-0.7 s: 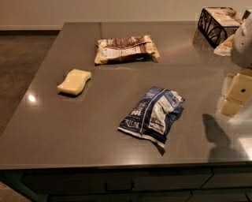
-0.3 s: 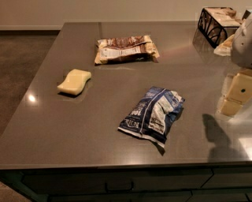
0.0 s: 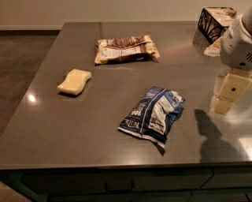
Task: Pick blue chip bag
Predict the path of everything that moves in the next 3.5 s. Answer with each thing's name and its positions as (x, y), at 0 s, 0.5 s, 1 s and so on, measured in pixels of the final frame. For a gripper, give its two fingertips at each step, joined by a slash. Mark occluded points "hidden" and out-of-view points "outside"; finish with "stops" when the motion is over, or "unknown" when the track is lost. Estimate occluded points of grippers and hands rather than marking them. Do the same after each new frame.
blue chip bag: (152, 115) (152, 115) (152, 115) (152, 115) (152, 115) (150, 111) (151, 103) (152, 94)
robot gripper: (205, 53)/(214, 116) (184, 63)/(201, 122) (167, 72)/(190, 126) (152, 81)/(180, 129) (137, 90)/(169, 132) (139, 101)/(157, 124) (143, 93)/(155, 110) (145, 84)/(154, 98)

